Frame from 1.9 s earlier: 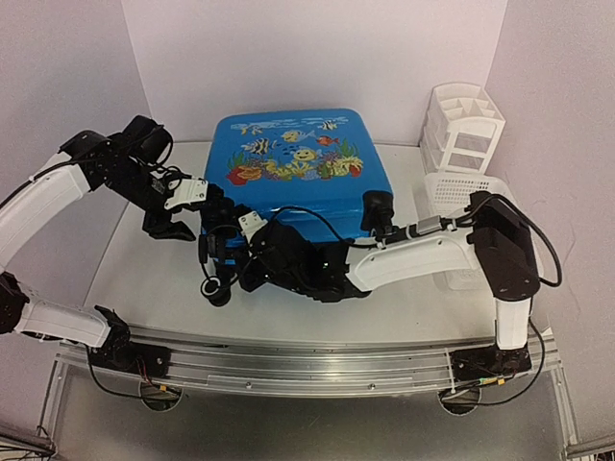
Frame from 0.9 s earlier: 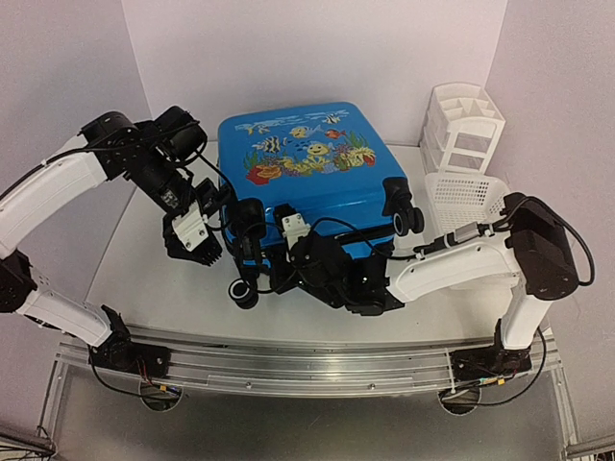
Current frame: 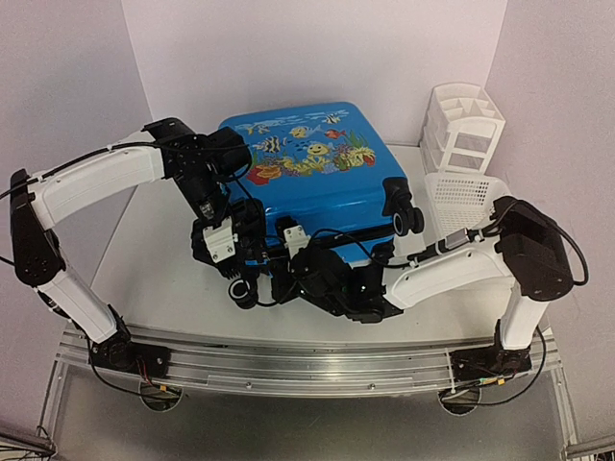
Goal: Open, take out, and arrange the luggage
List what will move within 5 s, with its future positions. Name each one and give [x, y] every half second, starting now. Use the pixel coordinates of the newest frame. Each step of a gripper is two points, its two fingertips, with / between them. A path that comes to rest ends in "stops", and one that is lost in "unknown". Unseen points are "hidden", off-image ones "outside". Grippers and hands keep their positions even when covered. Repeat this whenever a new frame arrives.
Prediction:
left gripper: [235, 274]/[259, 245] [244, 269]/[259, 252] [276, 261]/[288, 246] [290, 244]/[299, 231] [292, 232]/[301, 218] [289, 224]/[298, 210] [276, 224]/[288, 210] [266, 230]/[280, 216] [263, 236]/[277, 222] [258, 244]/[273, 229] [253, 251]/[269, 237]
right gripper: [266, 262]/[272, 257] [266, 262]/[272, 257] [276, 265]/[283, 259] [281, 262]/[288, 257] [267, 265]/[286, 254] [254, 264]/[284, 251] [242, 259]/[277, 249] [234, 255]/[267, 244] [246, 252]/[274, 238] [277, 249]/[300, 235] [307, 246]/[326, 232]

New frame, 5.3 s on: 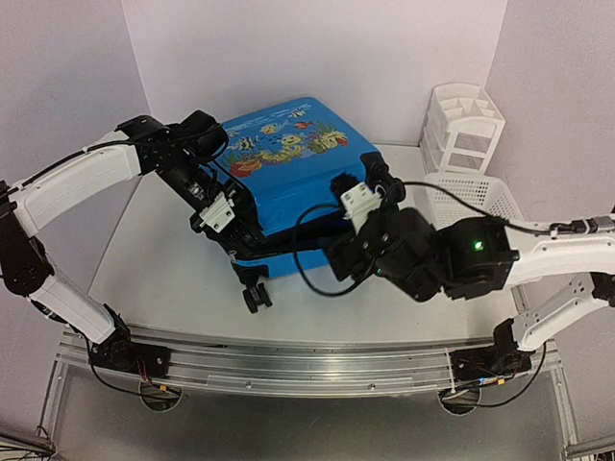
blue fish-print suitcase: [301, 187] [301, 187] [301, 187] [292, 185] [283, 183] [271, 179] [256, 174] [244, 171] [239, 171] [236, 171] [225, 171]
blue, red and white jacket: hidden [309, 201] [309, 201] [300, 200] [290, 199] [283, 199] [280, 198] [278, 196] [277, 194] [275, 192] [276, 188]
left gripper: [250, 255]/[266, 241] [250, 255]/[266, 241] [250, 255]/[266, 241] [230, 249]/[249, 221] [210, 243]/[231, 202] [195, 220]/[209, 179] [185, 169]/[178, 149] [176, 149]/[159, 141] [168, 170]/[155, 160] [154, 177]/[146, 164] [148, 174]/[143, 160]
right gripper: [325, 245]/[342, 230] [367, 195]/[366, 163] [368, 200]/[366, 169] [354, 194]/[349, 161] [341, 188]/[333, 153] [304, 172]/[296, 136] [231, 138]/[226, 104] [176, 126]/[172, 94] [150, 160]/[148, 135] [135, 206]/[141, 192] [184, 198]/[192, 186]

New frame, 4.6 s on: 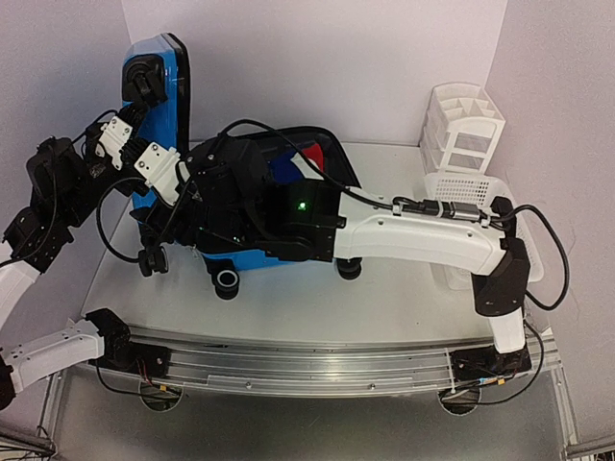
blue fish-print suitcase: [234, 170] [221, 171] [207, 172] stops
blue, red and white jacket: [274, 191] [276, 187] [279, 183] [280, 182] [280, 182] [279, 182] [279, 181] [282, 177] [287, 170] [289, 176] [291, 182]
left gripper: [150, 177]/[144, 163] [147, 172]/[143, 159] [144, 168]/[142, 155] [174, 165]/[169, 155] [212, 167]/[209, 154] [232, 173]/[228, 166] [247, 180]/[239, 183] [256, 179]/[248, 186] [262, 172]/[254, 178] [265, 183]/[253, 191] [268, 194]/[258, 200]
right gripper: [133, 215]/[141, 203] [202, 192]/[210, 180] [272, 168]/[278, 157] [313, 169]/[326, 175] [310, 176]/[329, 187] [307, 176]/[323, 187] [305, 176]/[316, 184] [306, 170]/[315, 177] [310, 161]/[319, 168] [312, 168]/[322, 175] [312, 174]/[322, 181]

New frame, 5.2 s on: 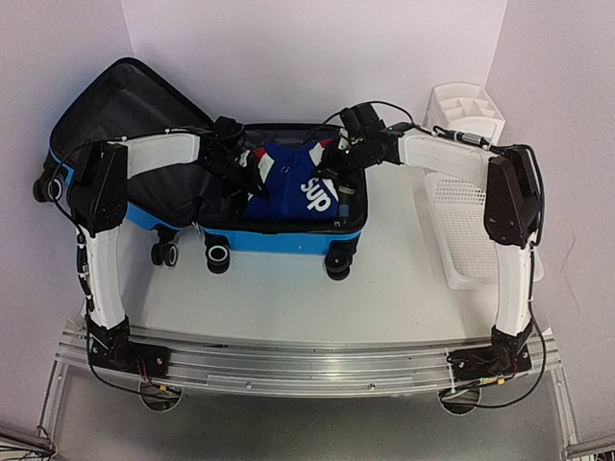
blue, red and white jacket: [292, 182] [293, 174] [308, 171] [363, 184] [417, 197] [453, 209] [431, 219] [400, 210] [422, 180] [436, 209] [428, 221]
white plastic basket: [480, 230] [480, 230] [480, 230] [480, 230] [480, 230] [478, 230] [462, 228] [434, 224] [430, 225] stops
left gripper: [270, 196]/[261, 201] [270, 182]/[262, 187] [285, 175]/[277, 180] [341, 186]/[334, 191] [398, 197]/[391, 202] [436, 206]/[430, 212] [421, 208]/[414, 215] [398, 191]/[391, 197] [408, 171]/[402, 179] [414, 215]/[407, 222] [418, 195]/[409, 207]
right gripper: [312, 174]/[322, 181] [316, 164]/[325, 171] [332, 161]/[340, 168] [385, 175]/[392, 181] [437, 188]/[444, 194] [470, 202]/[477, 207] [441, 215]/[449, 221] [409, 203]/[417, 210] [433, 170]/[441, 177] [449, 196]/[456, 201] [443, 180]/[461, 183]

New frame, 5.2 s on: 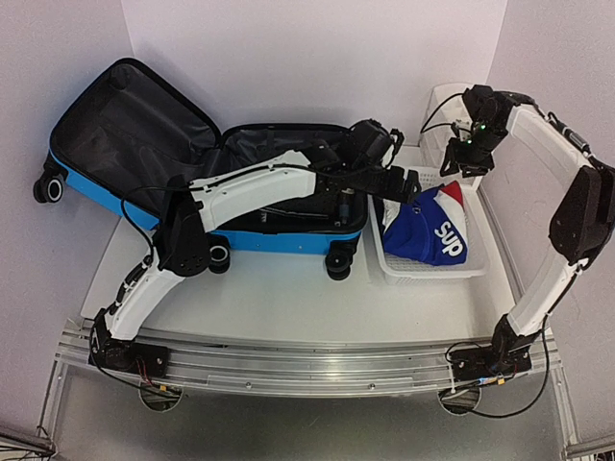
dark gray dotted garment: [294, 181] [294, 181] [294, 181] [294, 181] [293, 181] [293, 178] [293, 170] stops
left gripper: [420, 188]/[409, 203] [303, 124]/[296, 137] [266, 140]/[257, 151] [256, 162]/[242, 170] [261, 188]/[245, 197] [261, 187]/[251, 193] [261, 170]/[254, 175] [264, 159]/[258, 164] stops
right gripper: [441, 175]/[463, 177] [397, 211]/[412, 218] [371, 200]/[387, 210] [333, 168]/[352, 182] [321, 188]/[340, 197] [317, 191]/[331, 197] [317, 183]/[327, 188] [317, 177]/[331, 185] [318, 185]/[344, 198] [318, 189]/[340, 203] [317, 190]/[335, 202]

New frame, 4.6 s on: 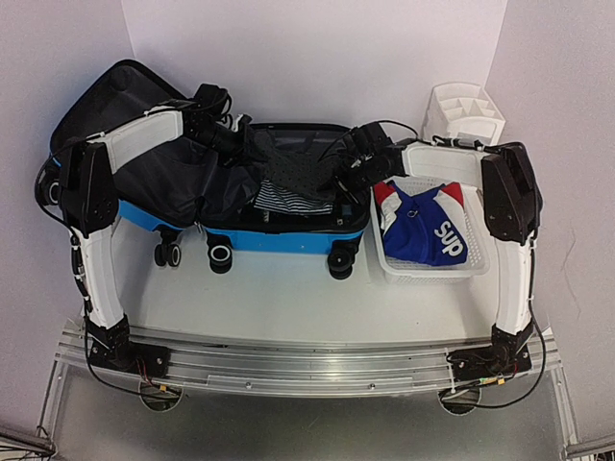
dark gray dotted garment: [297, 169] [297, 169] [298, 170] [302, 159] [321, 145] [397, 188] [430, 218] [427, 228] stops
left gripper: [267, 159]/[261, 164] [268, 160]/[262, 165] [269, 160]/[263, 165] [274, 148]/[268, 153] [294, 133]/[287, 137] [370, 184]/[363, 188] [406, 223]/[395, 227] [400, 219]/[385, 223] [366, 183]/[351, 190] [313, 147]/[297, 155] [283, 162]/[267, 168]
right gripper: [318, 189]/[339, 204] [317, 190]/[334, 202] [315, 192]/[328, 200] [322, 178]/[332, 185] [347, 158]/[355, 164] [424, 200]/[431, 205] [460, 227]/[473, 233] [457, 210]/[474, 217] [430, 200]/[446, 207] [387, 220]/[401, 226] [358, 184]/[374, 194]

